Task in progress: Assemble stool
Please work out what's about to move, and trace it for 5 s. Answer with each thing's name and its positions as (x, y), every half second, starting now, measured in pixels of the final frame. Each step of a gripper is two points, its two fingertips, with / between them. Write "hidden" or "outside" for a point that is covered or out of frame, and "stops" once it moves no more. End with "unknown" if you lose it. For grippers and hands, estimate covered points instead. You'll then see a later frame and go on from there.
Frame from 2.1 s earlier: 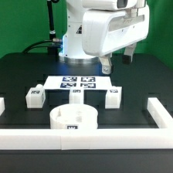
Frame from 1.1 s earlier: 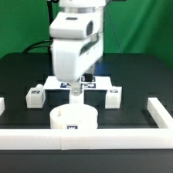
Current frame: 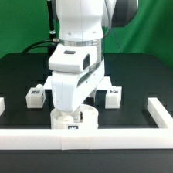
round white stool seat: (74, 119) (75, 121) (86, 121) (101, 121) (114, 121) (123, 121) (133, 122) (136, 122) stops
gripper: (78, 119)/(88, 106) (82, 114)/(84, 111) (83, 113)/(83, 112) (85, 113)/(85, 112) (124, 113)/(124, 112) (141, 115)/(141, 114) (138, 118)/(140, 111) (137, 121)/(142, 108) (137, 121)/(142, 108) (130, 93)/(140, 82) (124, 94)/(144, 86)

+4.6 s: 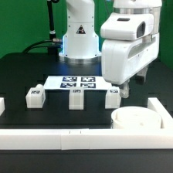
white stool leg: (114, 97) (114, 97) (114, 97) (114, 97) (114, 97) (114, 97) (114, 97) (114, 97) hidden hidden (120, 82)
gripper: (127, 95)/(139, 84) (119, 94)/(140, 86) (105, 92)/(133, 87) (105, 92)/(134, 89) (97, 93)/(125, 90) (96, 92)/(123, 92) (100, 93)/(127, 94) (104, 97)/(130, 98) (110, 99)/(126, 99) (112, 99)/(124, 99) (114, 74)/(128, 73)

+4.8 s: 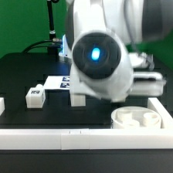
white stool leg: (118, 91) (122, 68) (140, 57) (148, 55) (162, 75) (158, 74) (145, 84) (146, 90) (152, 94) (153, 98) (150, 99)
gripper: (113, 91)/(126, 91) (115, 68)/(129, 68) (131, 61)/(147, 59) (139, 59)/(156, 57) (153, 76)/(171, 73) (146, 76)/(163, 73) (128, 87)/(145, 84) (140, 92)/(156, 90) (143, 96)/(160, 93) (144, 100)/(160, 97) (143, 101)/(159, 98)

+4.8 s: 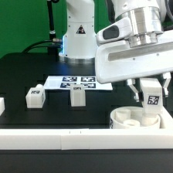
white stool leg: (151, 98) (148, 99) (144, 100) (143, 100) (142, 99) stops
gripper: (143, 100)/(159, 98) (135, 102)/(167, 97) (135, 102)/(168, 97) (131, 100)/(164, 95) (123, 92)/(157, 86) (125, 86)/(160, 79) (124, 88)/(158, 80) (133, 83)/(167, 76) (133, 83)/(168, 77) (136, 80)/(169, 72) (134, 84)/(161, 74)

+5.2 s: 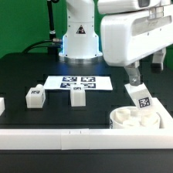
white stool leg: (142, 99) (142, 99) (142, 99) (141, 100) (141, 100) (150, 100) (155, 101) (155, 100) (153, 100) (152, 100) (154, 102)
gripper: (138, 83)/(154, 74) (141, 87)/(142, 76) (144, 97)/(144, 85) (147, 101)/(148, 91) (145, 99)/(150, 93) (149, 100)/(161, 95) (151, 102)/(169, 100) (146, 102)/(165, 101) (142, 100)/(159, 102) (139, 99)/(153, 103) (140, 97)/(147, 102)

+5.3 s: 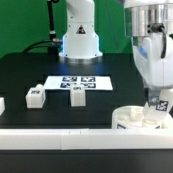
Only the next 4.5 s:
gripper: (151, 98)/(154, 103) (157, 98)/(158, 104) (158, 91)/(164, 100) (154, 77)/outside (159, 77)/outside (159, 78)/outside (162, 84)/outside (168, 91)/(170, 83) (168, 93)/(164, 85) (169, 105)/(165, 96)

